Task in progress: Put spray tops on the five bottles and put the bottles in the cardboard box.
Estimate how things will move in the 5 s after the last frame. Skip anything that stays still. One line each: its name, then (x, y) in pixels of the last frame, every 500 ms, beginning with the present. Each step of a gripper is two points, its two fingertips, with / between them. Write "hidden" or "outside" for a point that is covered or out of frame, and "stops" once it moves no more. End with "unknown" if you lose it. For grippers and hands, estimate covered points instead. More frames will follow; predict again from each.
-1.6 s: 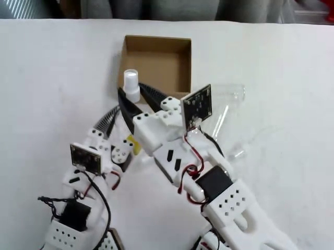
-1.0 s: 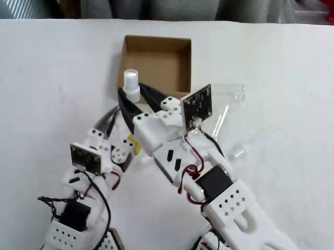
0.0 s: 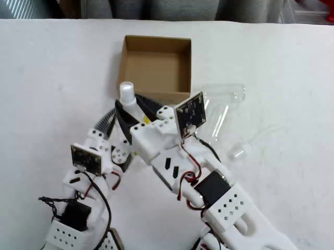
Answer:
clear plastic bottle: (126, 132) (126, 132) (126, 132) (126, 132) (126, 132) (126, 132) (124, 130) (118, 127) (113, 124) (87, 108) (97, 50)
white spray top: (128, 98) (126, 98) (124, 98) (123, 99) (125, 102) (126, 103) (122, 102) (116, 100) (109, 98) (73, 92) (81, 16)
left gripper: (120, 106)/(150, 114) (119, 107)/(150, 114) (119, 107)/(149, 115) (118, 107)/(149, 115) (119, 107)/(150, 115) (119, 107)/(150, 115) (116, 106)/(147, 113) (108, 104)/(142, 108) (100, 101)/(136, 102) (75, 82)/(112, 86) (77, 24)/(120, 25)
right gripper: (116, 99)/(134, 94) (114, 99)/(132, 93) (112, 98)/(130, 92) (111, 101)/(128, 93) (113, 105)/(130, 97) (112, 113)/(131, 104) (122, 122)/(142, 112) (150, 125)/(169, 120) (177, 128)/(197, 128) (216, 140)/(221, 140) (236, 146)/(241, 148)

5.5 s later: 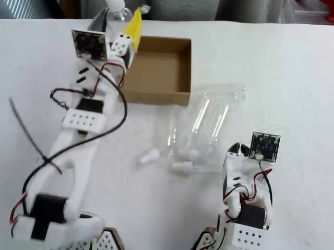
clear plastic bottle: (119, 30) (127, 34) (135, 39) (137, 37) (137, 40) (135, 42) (133, 42) (133, 44) (135, 48) stops
white spray top: (115, 3) (123, 7) (131, 12) (133, 12) (133, 15) (131, 17) (128, 17) (128, 18) (129, 23) stops
left gripper: (107, 8)/(139, 8) (117, 13)/(144, 14) (126, 20)/(149, 23) (128, 18)/(151, 19) (128, 22)/(150, 24) (127, 24)/(149, 26) (125, 24)/(148, 27) (124, 24)/(152, 32) (123, 25)/(161, 42) (120, 22)/(161, 45) (115, 20)/(159, 46)
right gripper: (239, 143)/(243, 144) (236, 142)/(241, 144) (235, 142)/(239, 143) (232, 142)/(236, 143) stops

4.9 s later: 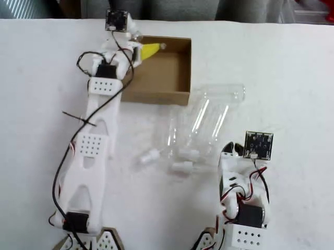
left gripper: (117, 20)/(160, 45) (109, 20)/(155, 48) (102, 30)/(150, 63) (99, 31)/(149, 64) (95, 28)/(149, 61) (88, 52)/(145, 88) (83, 90)/(138, 116) (78, 129)/(131, 144) (78, 141)/(118, 151) (81, 145)/(104, 154) (82, 147)/(98, 155)
right gripper: (232, 142)/(236, 143) (232, 142)/(236, 143) (232, 142)/(236, 143) (232, 142)/(236, 143) (232, 142)/(236, 143) (232, 142)/(236, 143) (236, 142)/(242, 144) (241, 142)/(248, 144) (238, 136)/(252, 138) (234, 128)/(255, 130) (224, 122)/(250, 123)

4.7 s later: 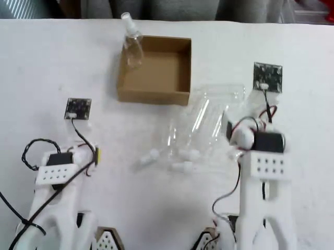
clear plastic bottle: (217, 127) (217, 127) (217, 127) (215, 126) (200, 126) (168, 130) (135, 135) (118, 137) (121, 137) stops
clear plastic bottle: (197, 119) (196, 120) (195, 120) (192, 119) stops
left gripper: (81, 147)/(98, 155) (82, 148)/(98, 155) (82, 148)/(99, 156) (82, 148)/(99, 156) (76, 150)/(92, 158) (60, 156)/(76, 162) (44, 162)/(59, 167) (33, 166)/(49, 170) (32, 166)/(47, 170) (32, 162)/(47, 166) (35, 142)/(50, 149)
right gripper: (232, 125)/(257, 127) (218, 120)/(245, 121) (209, 118)/(237, 119) (206, 123)/(230, 125) (192, 131)/(211, 131) (165, 139)/(179, 130) (138, 147)/(147, 130) (121, 152)/(128, 128) (126, 153)/(135, 126) (158, 151)/(173, 128) (220, 164)/(241, 152)

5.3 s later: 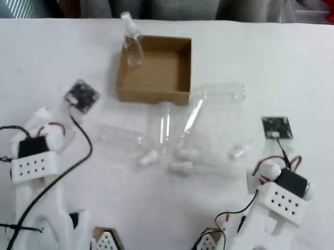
clear plastic bottle: (121, 137) (121, 137) (121, 137) (121, 137) (121, 137) (121, 137) (121, 137) (121, 138) (121, 143) (114, 155) (107, 161)
left gripper: (50, 128)/(58, 142) (98, 111)/(104, 147) (110, 131)/(108, 176) (118, 122)/(115, 164) (125, 113)/(122, 152) (128, 118)/(126, 156) (131, 123)/(131, 160) (131, 126)/(135, 161) (127, 133)/(136, 154) (110, 143)/(130, 159) (94, 141)/(126, 144)
right gripper: (252, 180)/(275, 180) (264, 191)/(283, 196) stops

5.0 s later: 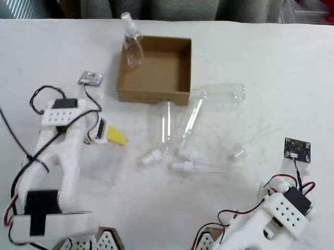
clear plastic bottle: (107, 161) (107, 161) (107, 161) (107, 161) (106, 163) (90, 165) (78, 166) stops
left gripper: (94, 141)/(126, 144) (99, 142)/(130, 156) (101, 144)/(134, 154) (103, 146)/(135, 156) (104, 146)/(130, 157) (84, 150)/(108, 156) (69, 153)/(93, 156) stops
right gripper: (263, 191)/(282, 197) (263, 191)/(282, 197) (263, 191)/(282, 197) (263, 191)/(282, 197) (263, 191)/(282, 197) (249, 182)/(268, 178) (230, 176)/(245, 163) (209, 177)/(216, 158) (191, 176)/(191, 153) (188, 174)/(188, 154) (186, 175)/(186, 156)

